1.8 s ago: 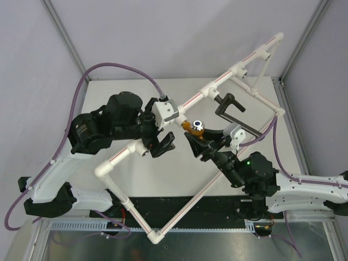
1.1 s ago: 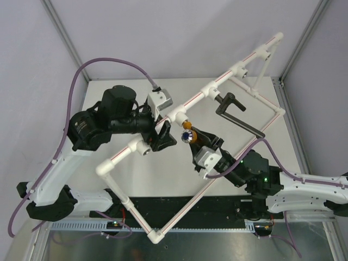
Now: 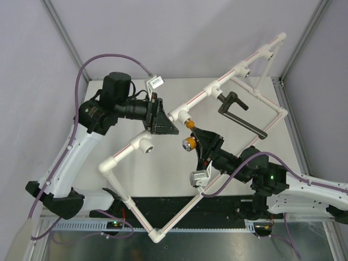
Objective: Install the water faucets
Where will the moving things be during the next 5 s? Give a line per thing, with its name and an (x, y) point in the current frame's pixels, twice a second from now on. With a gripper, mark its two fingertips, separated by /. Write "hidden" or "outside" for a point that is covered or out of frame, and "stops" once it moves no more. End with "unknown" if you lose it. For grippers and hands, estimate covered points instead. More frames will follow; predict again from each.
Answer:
orange faucet with chrome knob: (195, 140) (194, 142) (192, 143) (195, 144) (200, 144) (199, 143) (197, 142) (194, 140) (193, 137) (192, 136) (191, 135)
robot's left gripper: (175, 126)/(179, 133) (170, 121)/(176, 126) (146, 101)/(159, 111) (171, 87)/(184, 91) (190, 94)/(200, 100) (192, 100)/(200, 104) (193, 101)/(197, 102) stops
robot's right gripper: (189, 134)/(190, 130) (188, 137)/(188, 132) (188, 138)/(188, 134) (190, 137)/(190, 133) (195, 138)/(196, 134) (195, 138)/(195, 134) (192, 136)/(192, 132) (190, 133)/(191, 129) (187, 131)/(188, 127) (187, 129)/(187, 125) (185, 128)/(185, 124)

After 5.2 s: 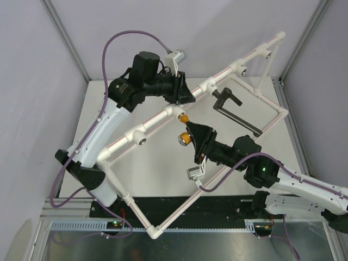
orange faucet with chrome knob: (191, 134) (189, 133) (187, 131) (187, 129) (187, 127) (187, 126) (187, 124) (188, 123) (189, 123) stops
robot's right gripper: (185, 128)/(184, 124) (183, 126)/(182, 122) (181, 126)/(181, 121) (180, 125)/(180, 120) (181, 125)/(181, 119) (179, 124)/(181, 118) (178, 123)/(182, 117) (177, 123)/(182, 118) stops

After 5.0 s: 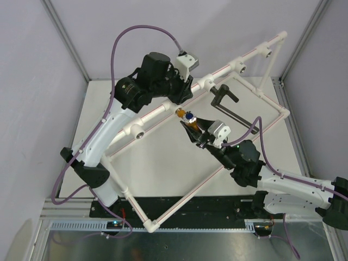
orange faucet with chrome knob: (191, 122) (192, 121) (193, 121) (194, 120) (195, 121) (195, 124) (197, 121) (192, 122) (187, 124) (186, 125) (185, 126)
robot's right gripper: (179, 121)/(184, 116) (180, 121)/(185, 116) (180, 121)/(185, 116) (181, 119)/(186, 116) (183, 119)/(187, 118) (181, 123)/(184, 124) (188, 116)/(190, 117) (182, 116)/(187, 115) (181, 124)/(185, 119) (182, 123)/(183, 120) (179, 121)/(180, 116)

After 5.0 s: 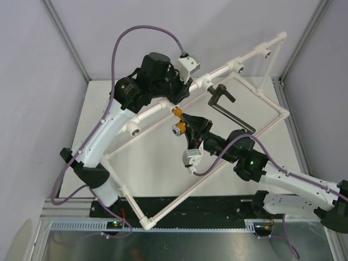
orange faucet with chrome knob: (185, 126) (180, 123) (177, 119) (180, 118) (182, 118) (184, 120) (185, 123) (196, 128) (210, 133) (216, 134) (225, 136)
dark metal long-spout faucet: (228, 106) (223, 107) (221, 108) (221, 108) (221, 108) (221, 108) (221, 108) (221, 108) (221, 108) (221, 107) (226, 107)
robot's left gripper: (186, 92)/(190, 96) (182, 91)/(186, 96) (181, 91)/(184, 96) (180, 91)/(183, 96) (180, 91)/(183, 96) (180, 91)/(183, 96) (180, 91)/(184, 96) (179, 89)/(188, 103) (162, 86)/(178, 102) (127, 111)/(145, 125) (131, 112)/(145, 121)
robot's right gripper: (179, 121)/(180, 116) (172, 120)/(174, 115) (169, 119)/(174, 114) (170, 117)/(175, 114) (171, 118)/(175, 117) (173, 118)/(174, 120) (176, 120)/(175, 124) (187, 123)/(187, 126) (201, 132)/(202, 133) (204, 132)/(206, 133) (214, 133)/(216, 134)

